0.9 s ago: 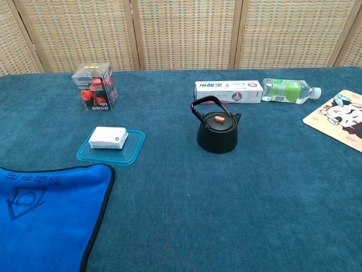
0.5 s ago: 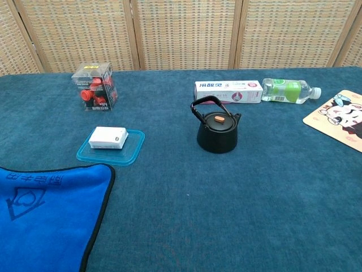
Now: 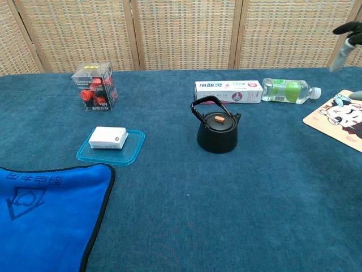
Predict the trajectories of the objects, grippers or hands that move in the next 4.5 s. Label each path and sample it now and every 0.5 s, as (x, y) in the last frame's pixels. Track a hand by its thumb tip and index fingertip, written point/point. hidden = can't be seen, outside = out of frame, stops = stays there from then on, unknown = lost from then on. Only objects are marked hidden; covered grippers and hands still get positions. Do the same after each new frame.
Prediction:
black teapot lid with orange knob: (219, 121) (219, 121) (219, 121) (219, 121) (219, 121) (219, 121) (219, 121) (218, 121) (226, 104) (284, 118)
right robot hand: (350, 96)/(333, 70) (249, 97)/(243, 87) (219, 111)/(217, 103) (221, 116)/(220, 108) (222, 120)/(221, 113) (221, 121)/(221, 116) (221, 121)/(220, 116) (221, 119)/(219, 116) (229, 102)/(227, 97) (287, 116)/(284, 112)

